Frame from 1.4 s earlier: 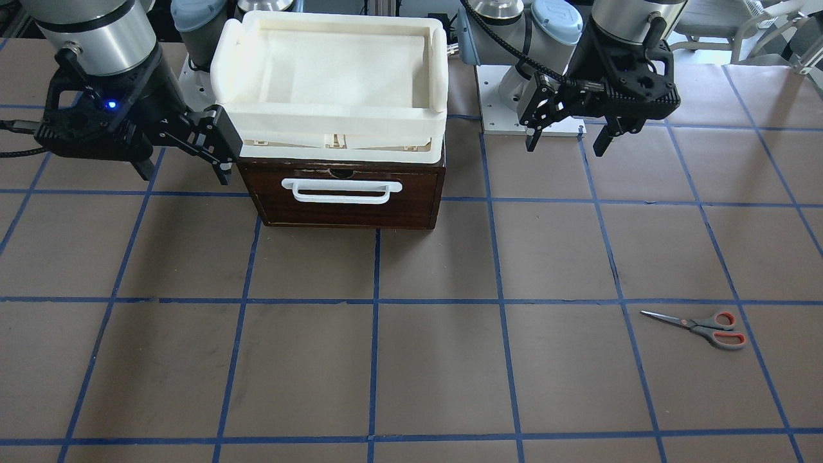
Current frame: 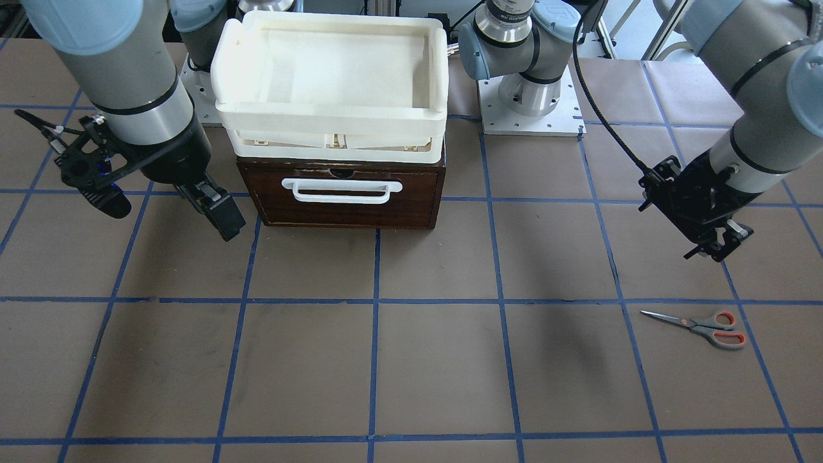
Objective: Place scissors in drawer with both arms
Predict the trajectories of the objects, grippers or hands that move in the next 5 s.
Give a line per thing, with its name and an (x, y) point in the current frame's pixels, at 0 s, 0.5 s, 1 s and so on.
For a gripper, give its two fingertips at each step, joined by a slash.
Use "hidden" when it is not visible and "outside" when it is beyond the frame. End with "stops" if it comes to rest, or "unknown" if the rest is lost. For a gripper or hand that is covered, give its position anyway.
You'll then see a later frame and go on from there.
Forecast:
robot's left gripper: (683, 253)/(642, 211) (713, 321)/(692, 273) (710, 369)/(708, 326) (710, 365)/(709, 325) (704, 358)/(698, 315) (706, 353)/(698, 309) (700, 348)/(694, 307) (697, 345)/(693, 309) (700, 346)/(696, 317) (700, 339)/(699, 324) (702, 340)/(700, 324)
robot's right gripper: (231, 231)/(191, 191) (286, 250)/(269, 199) (317, 252)/(309, 201) (335, 251)/(333, 201) (338, 247)/(338, 198) (336, 242)/(337, 193) stops

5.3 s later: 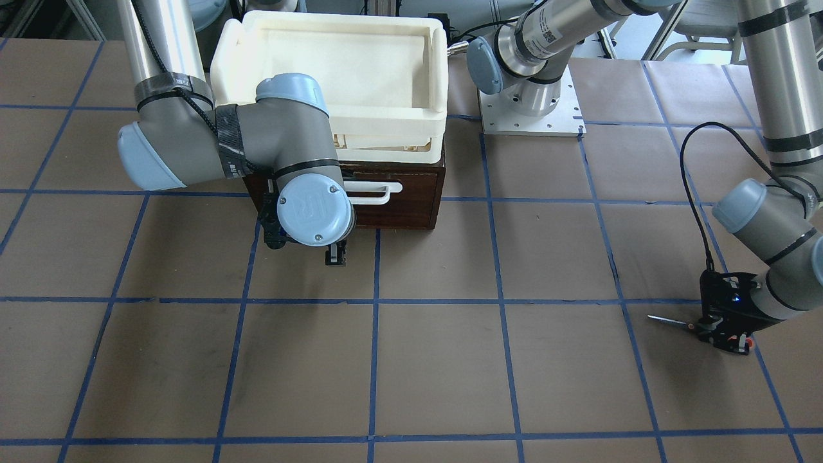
scissors with orange-grey handles: (710, 329) (700, 325) (690, 321) (675, 313) (653, 302) (632, 291) (610, 278) (590, 265) (577, 258) (552, 247) (508, 229)
wooden drawer with white handle: (343, 163) (342, 172) (341, 181) (340, 190) (339, 200) (338, 209) (336, 218) (335, 225) stops
robot's left gripper: (704, 341)/(702, 326) (704, 342)/(702, 326) (690, 334)/(686, 317) (682, 331)/(679, 314) (657, 324)/(653, 306) (619, 296)/(614, 278) (594, 280)/(590, 261) (588, 275)/(583, 257) (570, 265)/(565, 246) (562, 260)/(557, 242) (527, 243)/(521, 225)
robot's right gripper: (340, 252)/(339, 204) (343, 266)/(338, 218) (342, 277)/(335, 229) (342, 293)/(335, 243) (337, 307)/(330, 257) (331, 323)/(324, 272) (331, 331)/(323, 279) (331, 342)/(322, 290) (329, 343)/(321, 291) (318, 316)/(306, 262) (275, 292)/(237, 246)

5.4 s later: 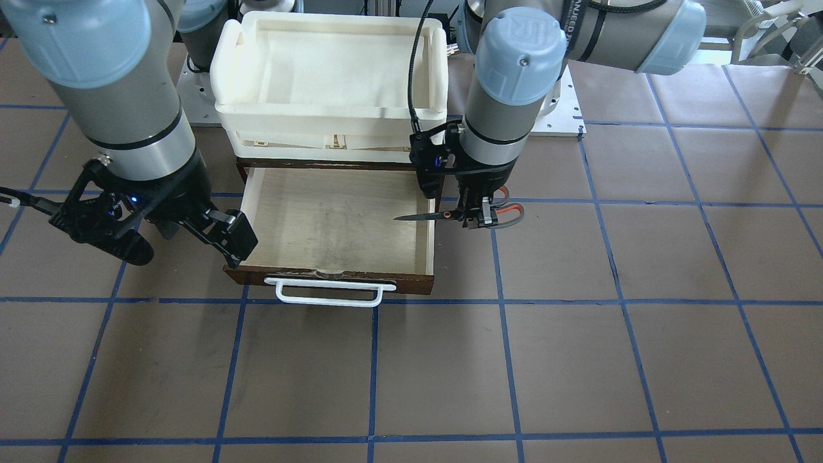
scissors with orange-grey handles: (471, 215) (423, 211) (377, 207) (365, 207) (362, 208) (364, 210) (364, 211) (365, 211) (365, 211) (361, 214) (359, 217)
robot's left gripper: (468, 224)/(463, 207) (413, 214)/(410, 197) (372, 218)/(371, 201) (356, 218)/(357, 202) (356, 217)/(357, 201) (357, 219)/(358, 203) (357, 220)/(359, 203) (359, 219)/(361, 203) (358, 220)/(359, 203) (352, 225)/(353, 209) (353, 225)/(355, 206)
robot's right gripper: (237, 260)/(178, 232) (219, 225)/(150, 207) (232, 204)/(159, 198) (237, 201)/(164, 197) (237, 194)/(165, 190) (239, 181)/(169, 177) (242, 170)/(173, 164) (243, 166)/(175, 159) (244, 163)/(176, 157) stops

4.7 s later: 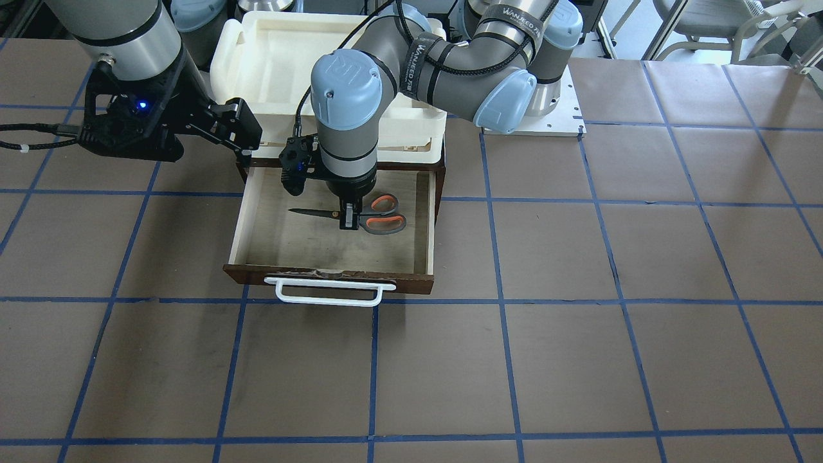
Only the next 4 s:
robot's left gripper: (352, 225)/(353, 208) (354, 228)/(355, 203) (352, 229)/(354, 200) (375, 230)/(371, 197) (476, 228)/(452, 194) (545, 194)/(485, 169) (579, 158)/(518, 149) (580, 145)/(520, 141) (581, 145)/(521, 141)

